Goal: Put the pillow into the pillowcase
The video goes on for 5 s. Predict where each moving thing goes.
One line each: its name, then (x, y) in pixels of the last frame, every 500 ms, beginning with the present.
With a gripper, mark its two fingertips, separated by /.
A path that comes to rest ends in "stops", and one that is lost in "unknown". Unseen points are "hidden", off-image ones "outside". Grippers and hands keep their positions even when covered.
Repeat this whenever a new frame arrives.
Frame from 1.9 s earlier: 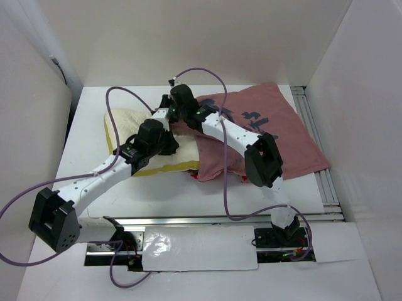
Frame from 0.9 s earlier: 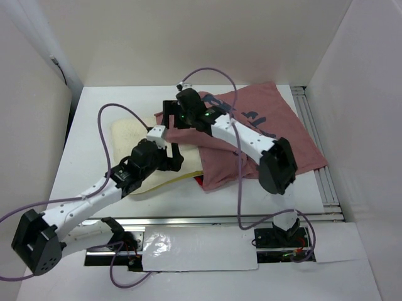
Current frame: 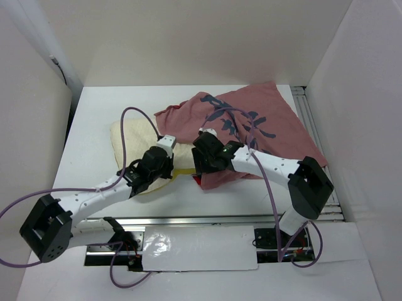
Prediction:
cream pillow with yellow edge: (171, 146) (171, 146) (177, 149) (183, 157) (185, 157) (187, 155) (191, 151) (197, 147) (205, 151) (206, 150) (206, 153)
red printed pillowcase: (247, 134) (247, 133) (247, 135) (246, 142) (244, 145) (245, 145) (244, 145) (240, 144) stops
robot's left gripper: (173, 166)/(173, 166) (174, 165)/(174, 165) (184, 156)/(184, 156) (161, 164)/(179, 161) (132, 160)/(150, 149) (139, 154)/(145, 151) (153, 147)/(153, 147) (165, 136)/(165, 136) (172, 149)/(172, 149) (160, 154)/(174, 157) (162, 181)/(177, 184)
robot's right gripper: (199, 171)/(213, 168) (206, 169)/(206, 169) (170, 178)/(170, 178) (179, 181)/(186, 171) (165, 130)/(180, 123) (171, 123)/(173, 122) (166, 118)/(166, 118) (152, 118)/(152, 118) (152, 126)/(152, 126) (155, 138)/(168, 134) (193, 145)/(214, 138)

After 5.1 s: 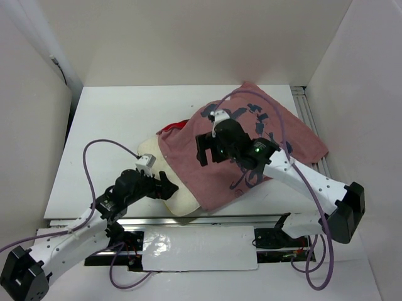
cream pillow with yellow edge: (206, 154) (220, 140) (228, 127) (226, 127) (226, 125) (226, 125) (228, 131) (229, 143) (228, 148) stops
red printed pillowcase: (239, 145) (247, 135) (250, 124) (250, 123) (251, 122) (252, 123) (255, 131) (258, 141) (254, 147) stops
robot's left gripper: (163, 184)/(178, 188) (180, 169)/(180, 169) (160, 144)/(180, 141) (170, 169)/(186, 171) (186, 160)/(186, 160) (187, 155)/(187, 155) (201, 146)/(201, 146) (185, 167)/(198, 172) (154, 167)/(171, 163) (159, 142)/(173, 136) (172, 137)/(174, 137)
robot's right gripper: (198, 157)/(218, 150) (205, 183)/(224, 176) (203, 176)/(223, 170) (202, 173)/(221, 167) (205, 175)/(223, 170) (210, 165)/(210, 165) (176, 169)/(176, 169) (180, 193)/(182, 183) (178, 160)/(193, 147) (177, 113)/(190, 106) (183, 113)/(188, 109)

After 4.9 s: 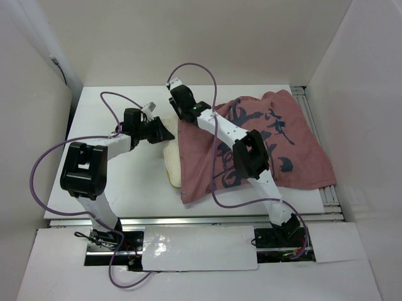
cream pillow with yellow edge: (229, 149) (229, 148) (232, 144) (239, 129) (250, 132) (246, 134) (242, 136) (241, 136) (242, 136) (244, 132) (246, 128)
red printed pillowcase: (253, 147) (253, 147) (252, 143) (247, 128) (252, 129) (246, 131) (242, 132) (241, 133) (243, 133) (245, 131) (246, 127)
robot's left gripper: (171, 138)/(174, 137) (173, 137)/(174, 137) (179, 136)/(180, 136) (197, 116)/(197, 117) (214, 120)/(219, 131) (194, 135)/(207, 139) (172, 171)/(186, 176) (170, 180)/(182, 184) (189, 182)/(198, 185) (210, 174)/(211, 174) (213, 160)/(213, 160)
robot's right gripper: (182, 112)/(188, 108) (185, 111)/(187, 110) (176, 104)/(176, 104) (165, 81)/(165, 81) (172, 87)/(172, 87) (170, 95)/(170, 95) (166, 103)/(166, 103) (150, 142)/(162, 136) (197, 146)/(214, 140) (215, 184)/(229, 178) (229, 188)/(237, 186)

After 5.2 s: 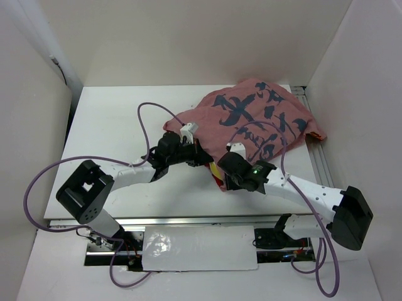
red printed pillowcase: (247, 125) (248, 125) (248, 125) (248, 126) (247, 128) (247, 129) (258, 140) (264, 162) (264, 170) stops
robot's left gripper: (213, 158)/(213, 158) (213, 155)/(213, 155) (214, 151)/(214, 151) (201, 145)/(214, 147) (181, 163)/(181, 163) (191, 149)/(191, 149) (209, 142)/(209, 142) (194, 147)/(205, 146) (153, 157)/(162, 153) (162, 158)/(171, 155) (172, 181)/(182, 185)
robot's right gripper: (229, 183)/(237, 182) (223, 182)/(231, 180) (216, 178)/(216, 178) (201, 171)/(201, 171) (199, 170)/(199, 170) (195, 171)/(195, 171) (179, 172)/(179, 172) (185, 181)/(185, 181) (187, 197)/(196, 185) (187, 130)/(206, 123) (188, 121)/(199, 108)

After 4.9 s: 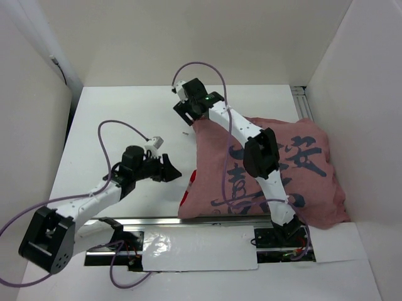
red printed pillowcase: (265, 171) (265, 170) (261, 166) (249, 156) (240, 150) (237, 147) (237, 147) (237, 147) (234, 146) (218, 130) (212, 124)
robot's left gripper: (174, 173)/(182, 174) (172, 204)/(180, 212) (178, 208)/(188, 215) (173, 195)/(187, 200) (155, 181)/(172, 179) (150, 183)/(166, 179) (148, 189)/(162, 185) (165, 172)/(165, 172) (152, 152)/(152, 152) (140, 146)/(140, 146) (139, 147)/(139, 147)
robot's right gripper: (189, 121)/(201, 109) (197, 125)/(200, 120) (190, 108)/(190, 108) (173, 84)/(173, 84) (178, 88)/(197, 84) (255, 115)/(275, 124) (233, 140)/(252, 141) (246, 139)/(266, 143) (258, 156)/(278, 163) (243, 137)/(261, 141) (283, 123)/(301, 135)

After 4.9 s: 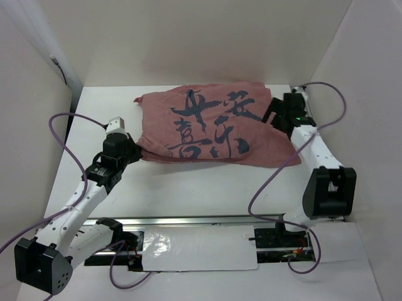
red printed pillowcase: (212, 124) (212, 124) (210, 122) (209, 115) (217, 103) (228, 120) (211, 134) stops
robot's left gripper: (139, 147)/(139, 147) (139, 144)/(139, 144) (138, 136)/(138, 136) (133, 110)/(133, 110) (101, 59)/(101, 59) (85, 64)/(85, 64) (129, 90)/(129, 90) (115, 90)/(132, 84) (136, 138)/(150, 134) (141, 139)/(151, 137) (148, 137)/(148, 137)
robot's right gripper: (268, 120)/(286, 129) (286, 148)/(302, 160) (280, 154)/(294, 164) (291, 133)/(291, 133) (367, 57)/(367, 57) (397, 57)/(397, 57) (290, 95)/(290, 95) (278, 77)/(295, 85) (251, 100)/(270, 105) (247, 112)/(266, 117) (249, 111)/(268, 116)

